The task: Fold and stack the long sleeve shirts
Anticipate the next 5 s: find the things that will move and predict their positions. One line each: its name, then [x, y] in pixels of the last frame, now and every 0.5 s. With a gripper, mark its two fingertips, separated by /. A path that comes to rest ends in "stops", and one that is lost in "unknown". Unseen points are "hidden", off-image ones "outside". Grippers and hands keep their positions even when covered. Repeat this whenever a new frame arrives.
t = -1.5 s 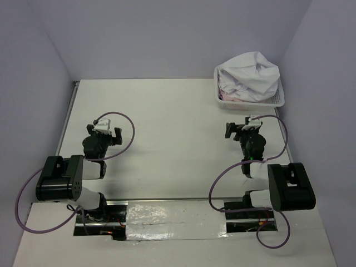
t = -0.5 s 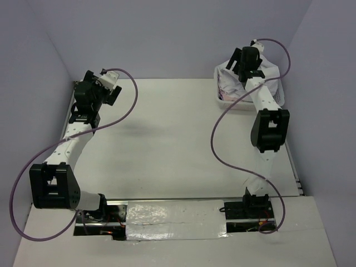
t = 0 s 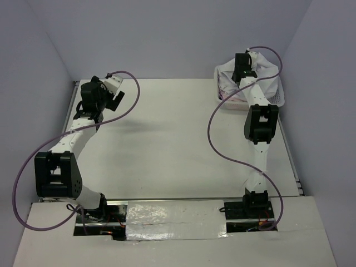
white long sleeve shirt: [248, 77] [248, 77] [248, 77] [247, 77] [234, 70] [190, 79] [146, 130] [145, 127] [144, 125] [141, 119] [127, 98]
robot's left gripper: [99, 88]/[115, 97] [100, 86]/[117, 95] [100, 88]/[117, 97] [100, 88]/[117, 97] [97, 85]/[116, 92] [88, 85]/[109, 88] [93, 90]/[112, 96] [104, 134]/[118, 142] [110, 150]/[115, 154] [108, 124]/[108, 124] [65, 42]/[65, 42]
robot's right gripper: [239, 79]/[241, 79] [247, 77]/[248, 78] [257, 79]/[269, 91] [250, 88]/[250, 88] [246, 44]/[246, 44] [173, 20]/[173, 20] [152, 106]/[168, 104] [155, 133]/[168, 129] [151, 157]/[156, 156] [164, 122]/[164, 122] [210, 79]/[210, 79]

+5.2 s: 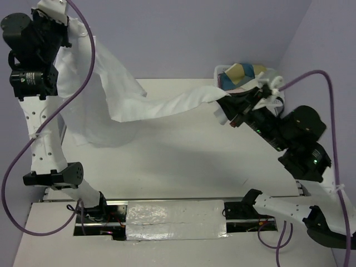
white long sleeve shirt: [111, 93] [130, 113] [145, 128] [148, 132] [146, 131] [151, 124] [154, 121] [156, 121] stops
robot's left gripper: [67, 18]/[67, 18] [110, 63]/[110, 63] [170, 136]/[171, 152] [89, 108]/[105, 110] [76, 116]/[92, 116] [98, 132]/[98, 132] [101, 130]/[108, 137] [86, 138]/[96, 138] [83, 140]/[94, 140] [82, 138]/[93, 138] [94, 123]/[105, 127]
robot's right gripper: [212, 92]/[212, 92] [218, 63]/[218, 63] [204, 56]/[222, 57] [194, 118]/[212, 118] [181, 148]/[195, 152] [192, 116]/[192, 116] [195, 93]/[212, 95] [130, 145]/[139, 135] [116, 162]/[120, 153] [123, 152]/[123, 152] [164, 110]/[164, 110]

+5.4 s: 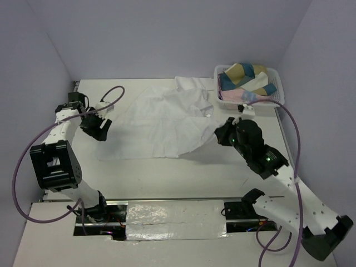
white long sleeve shirt: [162, 123] [170, 129] [170, 129] [168, 120] [154, 66] [158, 74] [157, 121] [157, 123] [154, 128] [150, 130] [150, 130]
robot's left gripper: [95, 132]/[105, 139] [91, 146]/[105, 149] [100, 150]/[106, 151] [105, 147]/[105, 147] [85, 49]/[85, 49] [83, 69]/[83, 69] [94, 139]/[94, 139] [94, 144]/[98, 145] [87, 134]/[93, 142] [93, 155]/[92, 167] [101, 169]/[98, 182]
robot's right gripper: [215, 130]/[215, 130] [233, 135]/[250, 144] [198, 137]/[214, 140] [197, 138]/[197, 138] [204, 28]/[204, 28] [209, 63]/[209, 63] [195, 123]/[195, 123] [175, 93]/[189, 96] [205, 130]/[213, 130] [208, 133]/[220, 137] [207, 132]/[217, 135]

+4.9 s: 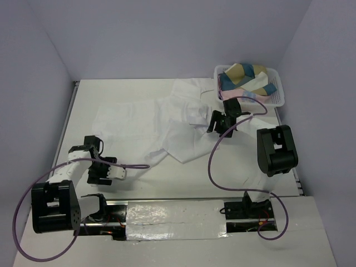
white long sleeve shirt: [150, 130] [152, 132] [154, 135] [155, 137] [153, 136] [153, 132] [153, 130] stops
robot's left gripper: [103, 168]/[99, 182] [98, 168]/[98, 168] [101, 148]/[101, 148] [88, 127]/[93, 141] [95, 121]/[105, 126] [100, 103]/[110, 106] [101, 87]/[114, 93] [79, 137]/[82, 153] [83, 141]/[82, 157] [83, 142]/[84, 147] [83, 147]/[83, 147]
robot's right gripper: [207, 132]/[219, 136] [212, 136]/[212, 136] [200, 168]/[200, 168] [189, 130]/[203, 131] [179, 116]/[185, 118] [174, 106]/[178, 108] [176, 73]/[184, 77] [173, 124]/[185, 119] [175, 174]/[187, 166] [177, 190]/[190, 180] [179, 191]/[179, 191]

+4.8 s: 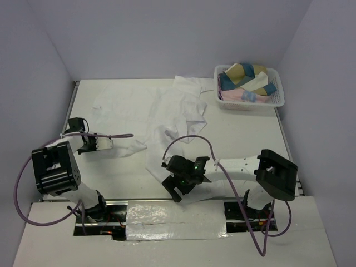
white long sleeve shirt: [153, 130] [151, 126] [154, 127] [155, 129] [155, 126] [155, 122] [154, 119] [154, 119] [154, 121] stops
robot's left gripper: [85, 147]/[85, 147] [80, 142]/[80, 142] [79, 144]/[79, 144] [86, 152]/[86, 152] [87, 143]/[87, 143] [90, 130]/[90, 130] [91, 126]/[91, 126] [92, 129]/[92, 129] [84, 146]/[84, 146] [83, 143]/[83, 143] [87, 131]/[87, 131]
robot's right gripper: [175, 200]/[186, 188] [178, 184]/[178, 184] [193, 177]/[193, 177] [197, 165]/[197, 165] [202, 134]/[202, 134] [199, 106]/[199, 106] [197, 101]/[197, 101] [198, 112]/[198, 112] [198, 146]/[198, 146] [202, 148]/[202, 148] [202, 131]/[202, 131]

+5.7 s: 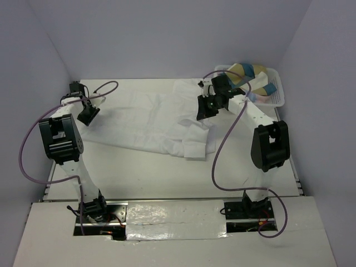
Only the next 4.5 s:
white long sleeve shirt: [152, 121] [151, 121] [151, 121] [151, 121] [151, 124] [152, 128] [153, 131] stops
robot's left gripper: [82, 121]/[88, 125] [65, 111]/[81, 115] [77, 131]/[91, 135] [84, 137]/[89, 138] [86, 155]/[86, 155] [74, 150]/[87, 155] [126, 114]/[131, 127] [175, 139]/[167, 155] [195, 152]/[187, 168] [200, 145]/[198, 163]
robot's right gripper: [197, 119]/[199, 118] [197, 114]/[207, 113] [202, 144]/[216, 147] [198, 157]/[201, 158] [207, 159]/[207, 159] [208, 157]/[217, 160] [210, 164]/[213, 165] [215, 159]/[215, 160] [210, 157]/[210, 157] [206, 147]/[206, 147]

